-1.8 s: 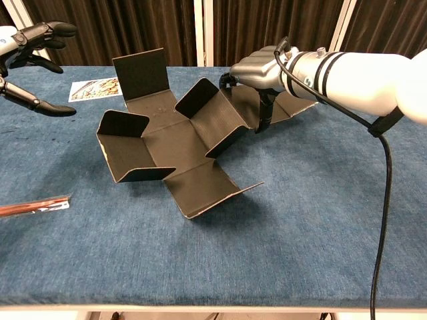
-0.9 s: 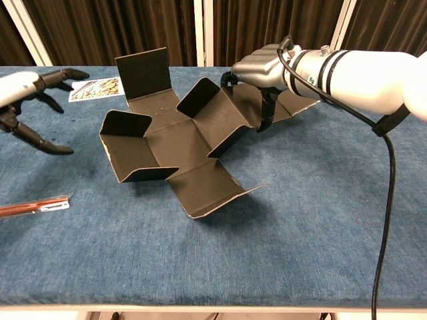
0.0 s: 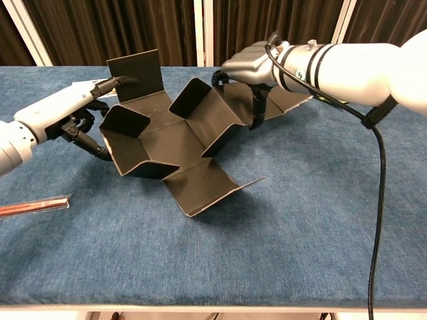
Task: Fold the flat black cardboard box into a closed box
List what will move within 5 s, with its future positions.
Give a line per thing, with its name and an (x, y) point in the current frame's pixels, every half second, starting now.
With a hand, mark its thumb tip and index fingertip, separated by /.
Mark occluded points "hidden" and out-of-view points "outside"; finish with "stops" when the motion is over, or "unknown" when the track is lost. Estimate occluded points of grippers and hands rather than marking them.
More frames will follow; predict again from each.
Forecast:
black cardboard box: (186, 132) (188, 132) (190, 133) (185, 135) (179, 138) (171, 139) (162, 130) (149, 115) (119, 53) (128, 42) (128, 47)
left robot hand: (112, 159)/(138, 80) (139, 153)/(153, 78) (146, 151)/(157, 84) (145, 153)/(160, 94) (152, 155)/(153, 101) (152, 158)/(144, 113) (145, 149)/(132, 111) (134, 126)/(119, 101) (103, 51)/(97, 61) (112, 30)/(104, 52) (116, 47)/(109, 64)
right robot hand: (252, 128)/(215, 86) (245, 121)/(202, 83) (245, 117)/(193, 83) (234, 113)/(176, 82) (216, 109)/(151, 83) (201, 111)/(125, 76) (203, 94)/(133, 28) (255, 73)/(250, 10) (306, 28)/(320, 0) (222, 11)/(229, 0) (198, 1)/(196, 0)

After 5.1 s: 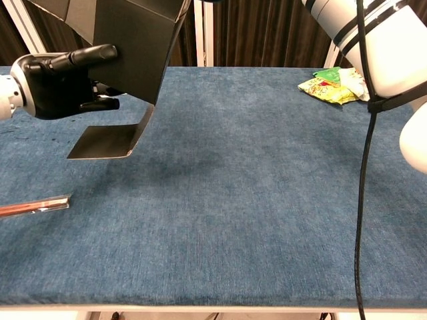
black cardboard box: (128, 48) (138, 61) (148, 86) (159, 117) (165, 134) (166, 138) (170, 140) stops
left robot hand: (117, 51)/(110, 67) (127, 78)/(119, 65) (136, 106)/(125, 72) (143, 146)/(140, 97) (148, 169)/(151, 115) (146, 172)/(150, 115) (152, 169)/(154, 116) (158, 162)/(155, 117) (157, 166)/(156, 118) (156, 174)/(155, 120) (155, 173)/(155, 118)
right robot hand: (197, 0)/(193, 0) (181, 16)/(178, 0) (189, 71)/(175, 6) (200, 119)/(141, 49) (202, 145)/(137, 78) (198, 153)/(157, 115) (201, 160)/(165, 126) (209, 167)/(169, 134) (214, 171)/(173, 138) (220, 176)/(177, 142) (223, 175)/(181, 144)

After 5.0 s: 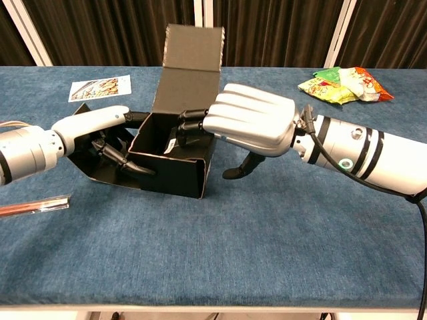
black cardboard box: (170, 138) (170, 138) (172, 137) (175, 132) (186, 130) (193, 131) (192, 131) (182, 125) (172, 117) (171, 90) (188, 75)
left robot hand: (155, 173)/(155, 117) (155, 173)/(155, 116) (155, 170)/(154, 114) (154, 166)/(153, 111) (151, 163)/(151, 125) (143, 151)/(148, 110) (134, 136)/(139, 84) (120, 122)/(124, 68) (115, 119)/(117, 63) (104, 119)/(112, 73) (118, 129)/(131, 88)
right robot hand: (223, 175)/(181, 144) (231, 175)/(189, 141) (229, 175)/(192, 147) (227, 164)/(196, 141) (235, 151)/(187, 101) (263, 154)/(225, 76) (270, 185)/(266, 113) (203, 164)/(222, 101) (181, 147)/(211, 97) (183, 121)/(214, 81) (203, 107)/(234, 68)

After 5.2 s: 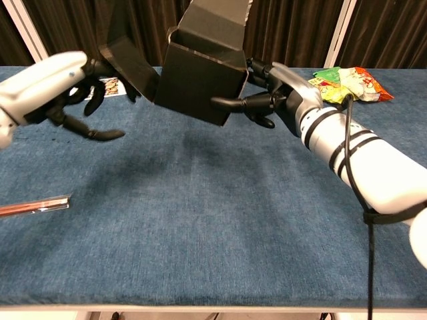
black cardboard box: (195, 69) (192, 99) (189, 119) (191, 125) (193, 127) (192, 127) (188, 129) (185, 124) (183, 116) (177, 112) (169, 118)
left robot hand: (124, 133)/(139, 95) (149, 115)/(151, 93) (151, 125)/(169, 86) (153, 141)/(172, 107) (158, 159)/(175, 133) (155, 167)/(173, 140) (151, 172)/(168, 143) (145, 170)/(166, 135) (138, 164)/(164, 118) (132, 146)/(159, 88) (117, 134)/(132, 61)
right robot hand: (211, 101)/(243, 63) (207, 135)/(227, 81) (206, 155)/(219, 98) (207, 162)/(218, 104) (209, 167)/(219, 107) (209, 167)/(219, 107) (206, 168)/(216, 108) (203, 162)/(214, 104) (199, 153)/(214, 97) (192, 147)/(206, 89) (184, 160)/(199, 98)

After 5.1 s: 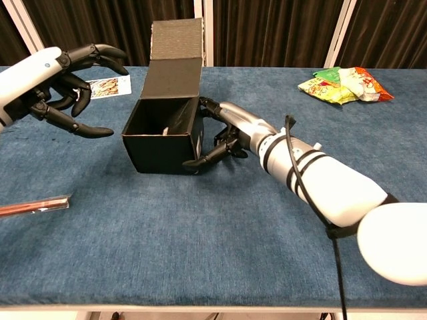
black cardboard box: (167, 119) (168, 125) (168, 125) (171, 123) (173, 109) (177, 106) (168, 119) (149, 136) (147, 137) (152, 140) (159, 139)
left robot hand: (113, 132)/(126, 56) (117, 145)/(124, 77) (133, 153)/(139, 101) (151, 152)/(147, 104) (157, 140)/(145, 89) (160, 143)/(149, 84) (154, 152)/(148, 91) (141, 157)/(138, 99) (123, 156)/(130, 98) (96, 146)/(105, 84) (84, 122)/(88, 59)
right robot hand: (183, 164)/(197, 101) (215, 171)/(216, 104) (260, 105)/(258, 34) (276, 97)/(275, 28) (266, 104)/(273, 49) (233, 69)/(233, 32) (195, 68)/(188, 27) (157, 109)/(151, 51) (159, 114)/(149, 53) (166, 132)/(148, 74) (177, 140)/(155, 95)

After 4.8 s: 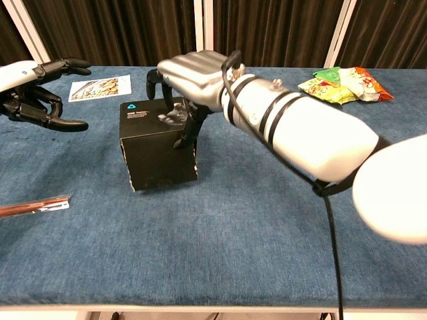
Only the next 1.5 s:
black cardboard box: (159, 143) (159, 135) (159, 130) (159, 129)
left robot hand: (87, 126)/(91, 65) (80, 117)/(84, 51) outside outside
right robot hand: (175, 147)/(151, 97) (179, 129)/(160, 92) (289, 83)/(291, 44) outside

